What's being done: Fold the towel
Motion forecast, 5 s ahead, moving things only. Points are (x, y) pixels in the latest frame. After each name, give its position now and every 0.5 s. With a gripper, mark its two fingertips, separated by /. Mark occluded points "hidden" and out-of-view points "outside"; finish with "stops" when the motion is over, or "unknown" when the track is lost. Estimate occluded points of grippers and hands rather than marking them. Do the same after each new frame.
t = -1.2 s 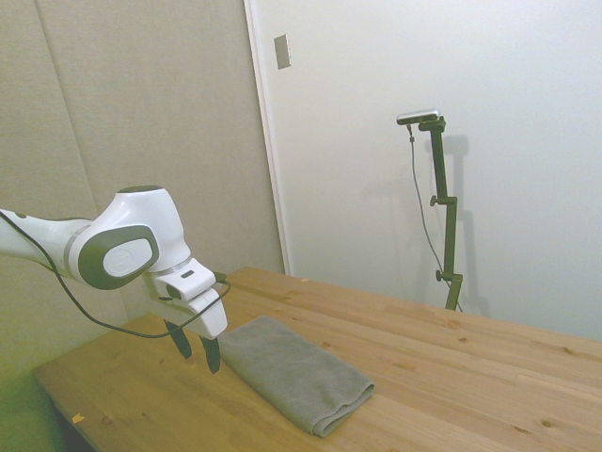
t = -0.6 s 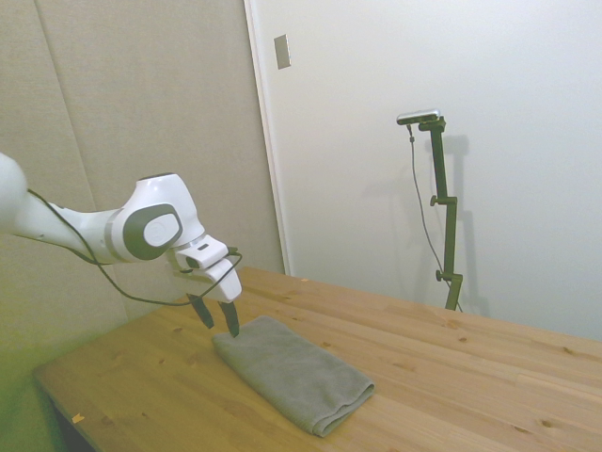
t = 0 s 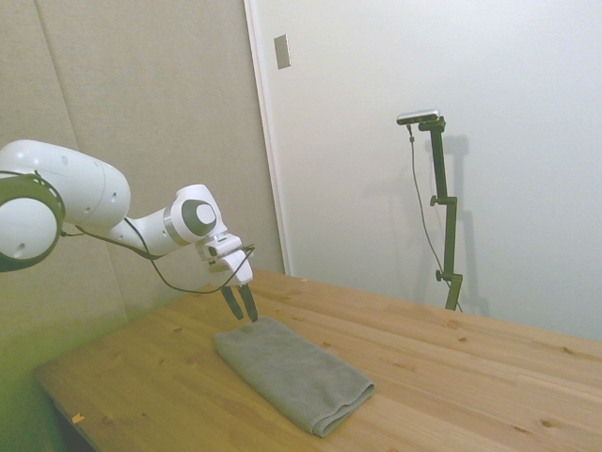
grey towel: (293, 373) (293, 373) (293, 373) (293, 373) (293, 373) (293, 372) (293, 371) (291, 367) (291, 362) (297, 364) (305, 368)
gripper: (254, 318)/(241, 316) (238, 318)/(228, 322) (241, 321)/(231, 326) (246, 327)/(237, 333) (254, 330)/(245, 337) (256, 335)/(249, 339) (254, 336)/(252, 337) (251, 323)/(251, 323) (260, 313)/(260, 314) (279, 325)/(279, 325) (295, 339)/(295, 339)

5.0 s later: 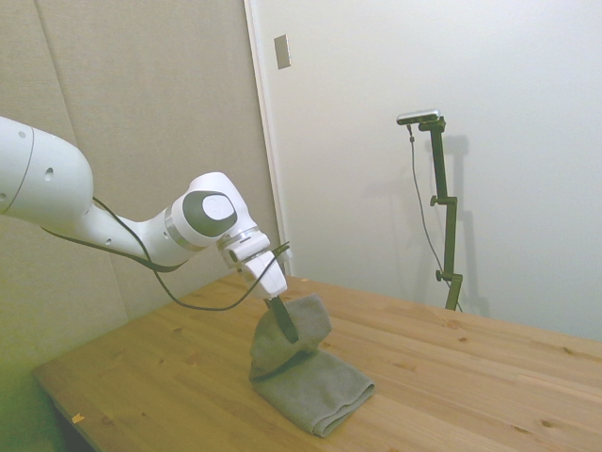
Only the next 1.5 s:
grey towel: (305, 368) (313, 374) (317, 386) (318, 389)
gripper: (295, 339)/(295, 339) (309, 350)/(309, 350) (311, 350)/(310, 349) (294, 339)/(289, 335)

